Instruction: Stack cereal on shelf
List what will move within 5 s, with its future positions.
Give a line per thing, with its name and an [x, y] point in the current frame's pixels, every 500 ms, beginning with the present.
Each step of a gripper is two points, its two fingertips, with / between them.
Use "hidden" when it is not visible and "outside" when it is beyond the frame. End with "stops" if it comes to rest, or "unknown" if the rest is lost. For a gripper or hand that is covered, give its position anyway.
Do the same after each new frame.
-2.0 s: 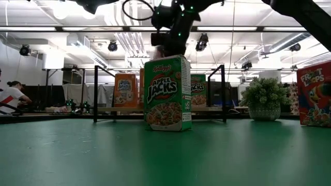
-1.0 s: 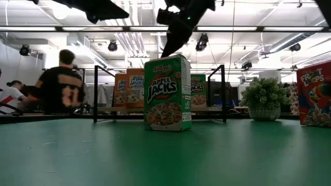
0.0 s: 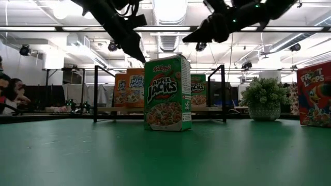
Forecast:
orange Mini Wheats cereal box: [139, 88] [139, 88] [137, 88] [135, 88] [130, 88] [125, 88] stops
robot's left gripper: [145, 62]/[145, 62] [143, 64]/[143, 64] [141, 67]/[141, 67] [136, 70]/[136, 70] [130, 71]/[130, 71] [123, 70]/[123, 70] [125, 69]/[125, 69] [126, 66]/[126, 66] [128, 57]/[128, 57] [121, 75]/[121, 75] [121, 81]/[121, 81]
robot's right gripper: [182, 41]/[182, 41] [189, 34]/[188, 34] stops

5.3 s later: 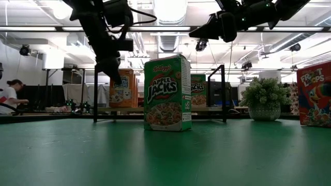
robot's left gripper: [120, 83]/[120, 83] [120, 83]/[120, 83] [117, 87]/[117, 87] [122, 86]/[122, 86] [128, 74]/[128, 74] [137, 32]/[137, 32] [135, 5]/[135, 5] [134, 11]/[134, 11] [132, 19]/[132, 19] stops
robot's right gripper: [189, 36]/[189, 35] [189, 36]/[189, 35] [189, 36]/[189, 36] [189, 36]/[189, 36] [189, 36]/[189, 36] [189, 36]/[189, 36] [190, 29]/[190, 30] [200, 15]/[200, 16] [188, 31]/[188, 32] [173, 41]/[174, 45] [172, 59]/[175, 66]

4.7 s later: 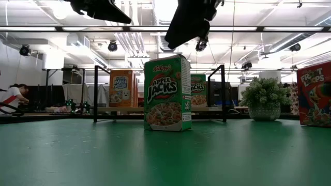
green Apple Jacks cereal box: [168, 94] [168, 94] [168, 94] [179, 78] [188, 67] [192, 76] [196, 85] stops
robot's right gripper: [171, 43]/[173, 49] [172, 67]/[176, 74] [174, 68]/[175, 72] [183, 56]/[182, 59] [189, 51]/[188, 52] [192, 62]/[191, 64] [197, 73]/[195, 74] [198, 75]/[197, 76] [198, 75]/[196, 76] [196, 66]/[195, 68] [178, 58]/[178, 58]

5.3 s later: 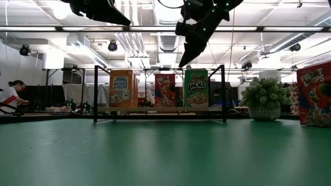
robot's right gripper: [180, 68]/[180, 68] [185, 71]/[185, 71] [184, 71]/[184, 71] [185, 71]/[185, 71] [186, 70]/[186, 70] [195, 66]/[195, 66] [192, 72]/[192, 72] [192, 71]/[192, 71] [200, 67]/[200, 67] [203, 70]/[203, 70] [202, 70]/[202, 70]

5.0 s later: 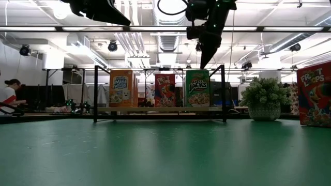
red Froot Loops cereal box: [319, 95] [319, 95] [319, 95] [319, 95] [319, 95] [319, 95] [319, 95] [319, 95] [318, 94] [278, 78] [229, 59]
robot's right gripper: [202, 70]/[202, 70] [202, 69]/[202, 69] [193, 55]/[193, 55] [206, 36]/[206, 36] [272, 44]/[272, 44] [305, 48]/[306, 48] [319, 59]/outside [319, 73]/outside [317, 75]/[330, 75] [308, 70]/[316, 71] [236, 41]/[242, 50]

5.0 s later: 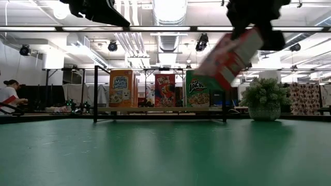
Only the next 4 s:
red Froot Loops cereal box: [229, 59] [201, 51] [177, 50] [160, 61] [162, 80] [163, 85] stops
robot's left gripper: [129, 24]/[129, 24] [129, 24]/[129, 24] [129, 24]/[129, 24] [125, 20]/[125, 20] [121, 18]/[121, 18] stops
robot's right gripper: [236, 41]/[242, 50] [207, 27]/[211, 37] [183, 35]/[186, 41] [166, 51]/[166, 53] [167, 70]/[166, 70] [167, 77]/[167, 76] [164, 75]/[164, 74] stops

